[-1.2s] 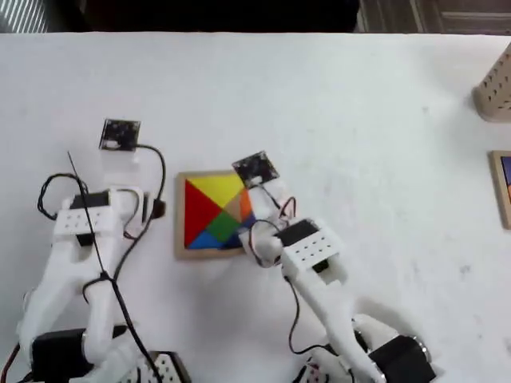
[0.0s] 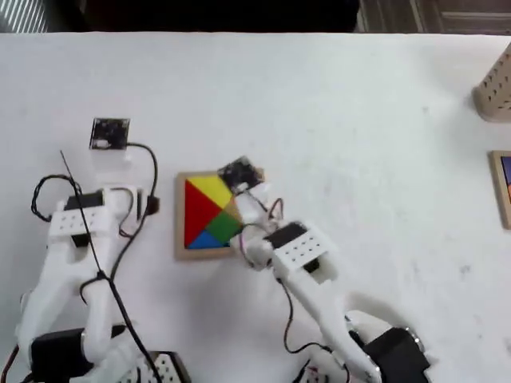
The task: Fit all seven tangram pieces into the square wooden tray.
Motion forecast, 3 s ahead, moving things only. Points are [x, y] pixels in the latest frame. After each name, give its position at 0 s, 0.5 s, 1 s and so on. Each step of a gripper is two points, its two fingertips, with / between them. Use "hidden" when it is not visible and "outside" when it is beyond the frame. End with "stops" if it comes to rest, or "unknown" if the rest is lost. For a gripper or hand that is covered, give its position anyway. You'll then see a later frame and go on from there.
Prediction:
left gripper: [141, 203]/[126, 202] [140, 203]/[125, 202] [135, 220]/[121, 219] [137, 244]/[124, 241] [146, 263]/[133, 259] [147, 267]/[134, 263] [147, 267]/[134, 263]
right gripper: [248, 231]/[254, 227] [264, 224]/[271, 221] [307, 232]/[314, 229] [342, 247]/[349, 245] [348, 261]/[355, 261] [346, 266]/[353, 265] [346, 266]/[353, 265]

